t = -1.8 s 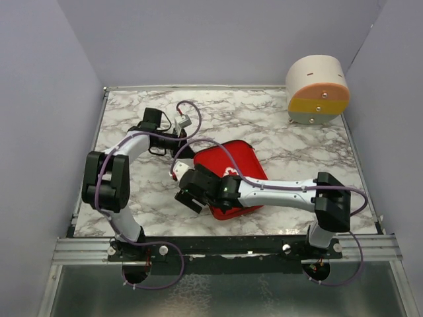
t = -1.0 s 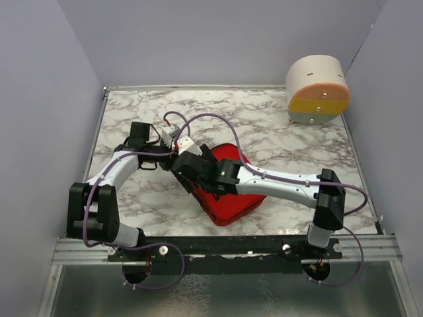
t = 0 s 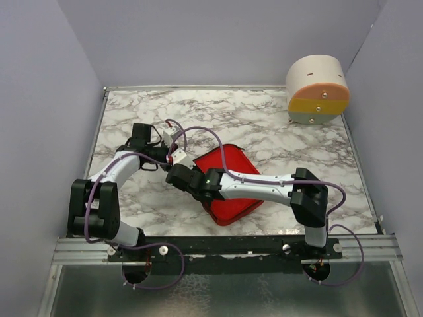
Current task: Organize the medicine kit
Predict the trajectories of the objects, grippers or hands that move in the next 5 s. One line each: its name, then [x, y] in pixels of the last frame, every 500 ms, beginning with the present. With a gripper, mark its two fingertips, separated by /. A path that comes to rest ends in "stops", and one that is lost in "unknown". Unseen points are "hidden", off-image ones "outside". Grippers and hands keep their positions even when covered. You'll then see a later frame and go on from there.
red first aid kit: [227, 184] [227, 179] [225, 180] [223, 181] [223, 182] [223, 182] [223, 182] [223, 182] [209, 175] [204, 165] [209, 154]
robot's left gripper: [186, 166]/[186, 166] [193, 151]/[193, 152] [205, 117]/[205, 117] [200, 125]/[201, 125] [197, 133]/[197, 134] [194, 134]/[194, 134] [193, 139]/[193, 139] [193, 140]/[193, 140] [189, 148]/[190, 148] [177, 147]/[178, 148] [176, 152]/[177, 152]
robot's right gripper: [197, 181]/[197, 180] [197, 172]/[198, 172] [191, 181]/[192, 181] [191, 187]/[194, 183] [215, 152]/[228, 149] [263, 182]/[276, 183] [269, 183]/[281, 187] [271, 194]/[283, 196] [255, 178]/[266, 178] [245, 155]/[256, 153] [240, 131]/[250, 130]

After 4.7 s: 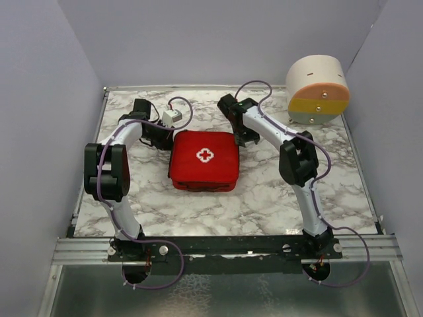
red first aid kit: [204, 160] [211, 151] [213, 145] [213, 145] [213, 144] [213, 144] [213, 143] [213, 143] [214, 143] stops
robot's left gripper: [176, 149]/[176, 149] [177, 148]/[177, 148] [179, 134]/[179, 134] [179, 134]/[179, 134] [180, 134]/[180, 135] [181, 136]/[181, 137] [181, 135]/[181, 136] [163, 144]/[166, 147] [178, 163]/[181, 167] [184, 161]/[186, 162] [186, 163]/[186, 163]
robot's right gripper: [243, 146]/[253, 144] [238, 126]/[249, 125] [225, 129]/[237, 128] [206, 162]/[213, 150] [203, 164]/[208, 151] [204, 169]/[207, 159] [204, 159]/[204, 158] stops

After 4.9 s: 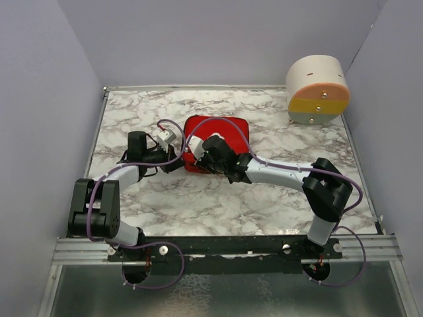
red first aid kit: [216, 145] [218, 146] [221, 148] [223, 149] [223, 149] [224, 149] [224, 149] [225, 149] [226, 149] [229, 151] [231, 153]
robot's left gripper: [185, 162]/[186, 163] [187, 162]/[187, 162] [180, 152]/[181, 152] [180, 161]/[184, 166] [188, 166]/[190, 171] [190, 162]/[191, 165] [192, 163]/[192, 164] [191, 162]/[192, 165] [192, 161]/[192, 162] [185, 146]/[185, 147] [189, 156]/[190, 160]
robot's right gripper: [204, 161]/[205, 160] [205, 161]/[205, 160] [211, 166]/[211, 165] [211, 166]/[211, 165] [210, 166]/[211, 165] [210, 166]/[211, 165] [211, 166]/[211, 165] [211, 166]/[211, 165] [211, 165]/[212, 165] [216, 168]/[216, 167] [219, 170]/[219, 170]

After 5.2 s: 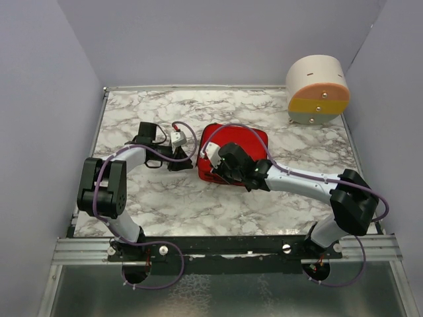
red first aid kit: [233, 154] [233, 154] [233, 154] [234, 153] [236, 153] [236, 153] [236, 153] [243, 153] [239, 159] [237, 169] [238, 169]
robot's left gripper: [193, 162]/[193, 166] [196, 167]/[196, 171] [198, 163]/[199, 168] [199, 163]/[199, 164] [198, 159]/[198, 160] [198, 147]/[199, 147] [207, 126]/[207, 126] [221, 120]/[221, 121] [202, 139]/[202, 139] [200, 153]/[200, 153] [199, 153]/[199, 154]
robot's right gripper: [220, 170]/[221, 170] [220, 170]/[220, 169] [220, 170]/[220, 169] [220, 169]/[220, 168] [220, 168]/[220, 167] [219, 167]/[219, 166] [219, 168]/[220, 167] [224, 166]/[225, 165] [212, 165]/[220, 155] [205, 169]/[215, 158] [206, 175]/[207, 174]

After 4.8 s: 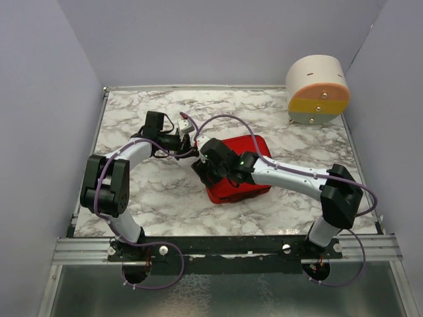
robot's left gripper: [200, 153]/[200, 153] [198, 153]/[198, 153] [198, 152]/[198, 152] [199, 142]/[199, 143] [203, 132]/[204, 132] [182, 106]/[184, 108] [171, 123]/[176, 126] [189, 154]/[195, 156] [193, 148]/[199, 150] [196, 138]/[202, 140] [183, 153]/[190, 156]
robot's right gripper: [202, 180]/[213, 170] [207, 174]/[207, 174] [207, 176]/[212, 173] [210, 175]/[211, 174] [208, 175]/[209, 174] [204, 159]/[217, 151] [267, 134]/[286, 132] [271, 149]/[289, 148] [267, 152]/[285, 150] [265, 153]/[282, 152] [264, 153]/[282, 152]

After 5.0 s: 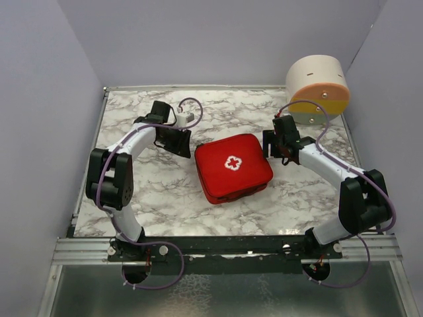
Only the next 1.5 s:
robot's left gripper: [184, 154]/[190, 157] [191, 156]/[198, 159] [192, 146]/[200, 149] [162, 134]/[179, 141]
robot's right gripper: [264, 153]/[282, 152] [266, 154]/[283, 154] [266, 156]/[287, 155] [278, 146]/[300, 148]

